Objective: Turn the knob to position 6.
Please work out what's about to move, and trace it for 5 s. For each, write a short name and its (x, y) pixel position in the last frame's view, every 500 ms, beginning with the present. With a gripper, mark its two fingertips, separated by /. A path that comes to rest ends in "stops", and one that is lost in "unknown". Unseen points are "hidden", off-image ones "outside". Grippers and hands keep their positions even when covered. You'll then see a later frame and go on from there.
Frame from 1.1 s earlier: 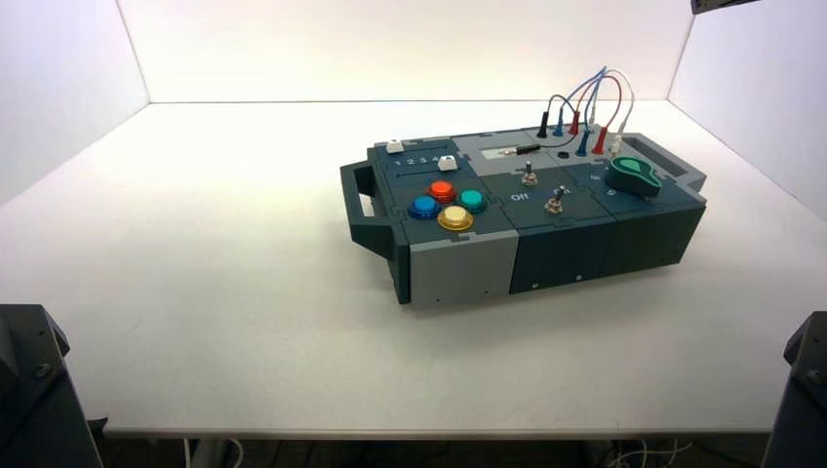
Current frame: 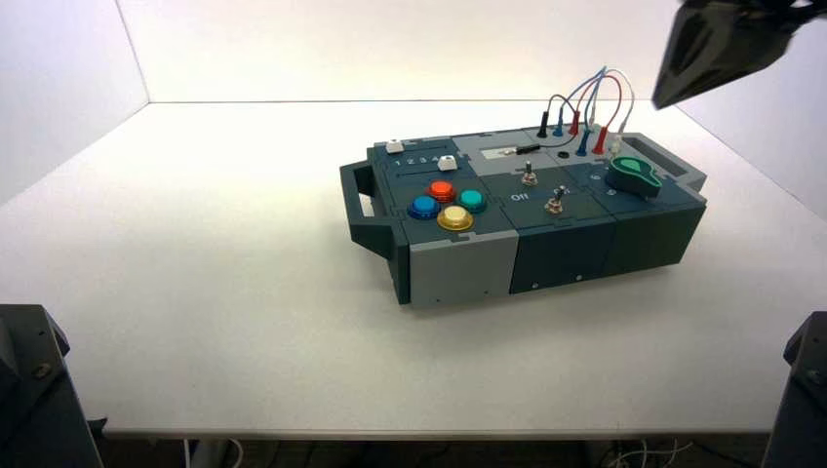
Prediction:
robot's right gripper: (682, 88)/(683, 88) (656, 141)/(657, 141) (705, 136)/(705, 136) (686, 147)/(686, 147) (698, 154)/(699, 154) (686, 178)/(687, 178) (678, 169)/(679, 169) (672, 173)/(672, 173) (655, 179)/(656, 179) (646, 181)/(647, 181) (640, 181)/(640, 181)

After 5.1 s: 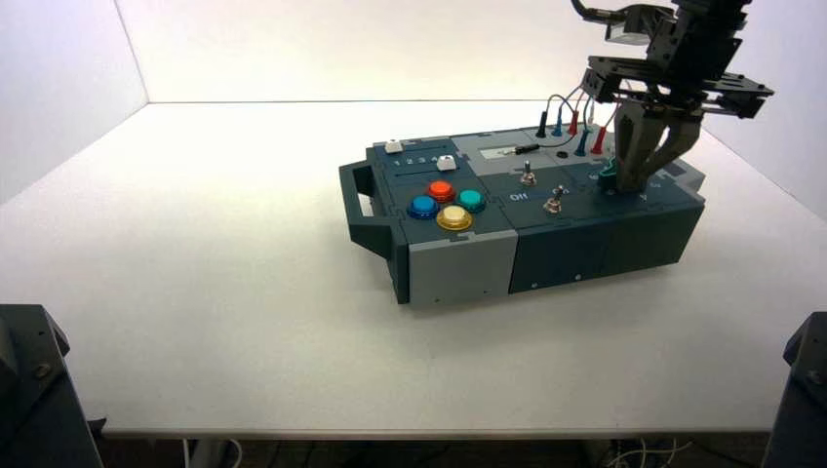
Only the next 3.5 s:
robot's right gripper: (635, 179)/(635, 179) (629, 175)/(629, 175) (619, 170)/(620, 170) (618, 167)/(618, 167) (617, 167)/(617, 167) (613, 168)/(613, 168) (605, 165)/(606, 165) (606, 62)/(607, 62)

